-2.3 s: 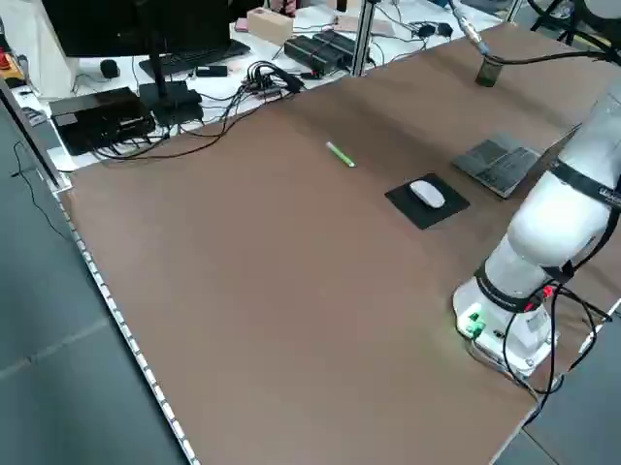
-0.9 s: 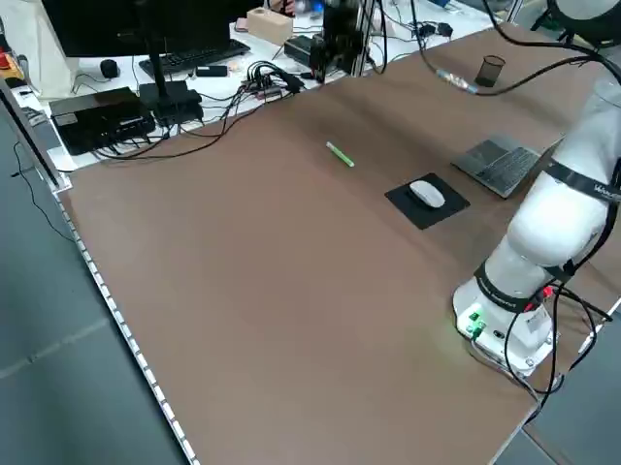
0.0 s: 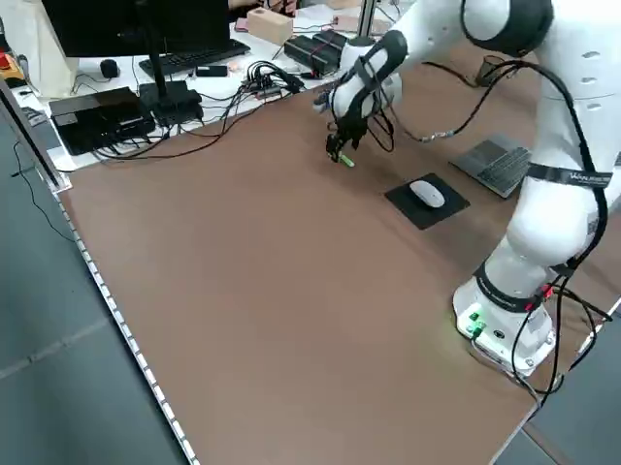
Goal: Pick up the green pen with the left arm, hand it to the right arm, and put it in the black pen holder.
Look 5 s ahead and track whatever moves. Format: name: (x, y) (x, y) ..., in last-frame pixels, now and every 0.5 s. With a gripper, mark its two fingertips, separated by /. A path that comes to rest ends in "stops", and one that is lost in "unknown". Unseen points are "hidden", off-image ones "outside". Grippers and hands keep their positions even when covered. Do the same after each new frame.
green pen: (341, 154) (340, 154) (339, 155) (339, 155) (345, 115) (351, 75) (378, 36) (398, 14) hidden hidden hidden
left gripper: (335, 162)/(355, 148) (339, 163)/(354, 153) (343, 164)/(353, 157) (347, 166)/(352, 162) (347, 126)/(353, 123) (347, 86)/(354, 84) (372, 47)/(379, 47) (391, 24)/(398, 24) outside outside outside

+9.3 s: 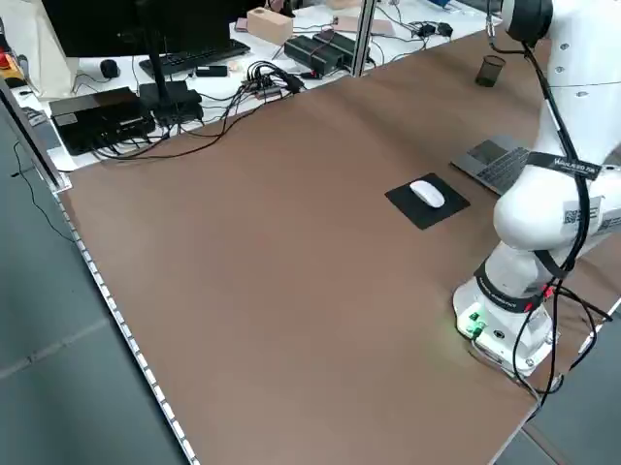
green pen: hidden hidden hidden hidden hidden hidden hidden hidden (493, 33) (491, 43) (489, 52)
right gripper: outside outside outside outside outside outside outside outside (488, 24)/(492, 27) (486, 33)/(490, 36) (484, 43)/(488, 46)

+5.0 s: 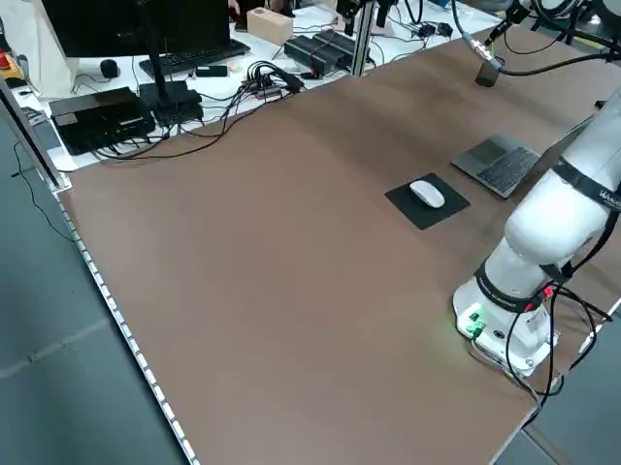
green pen: (489, 52) (489, 58) (490, 64) stops

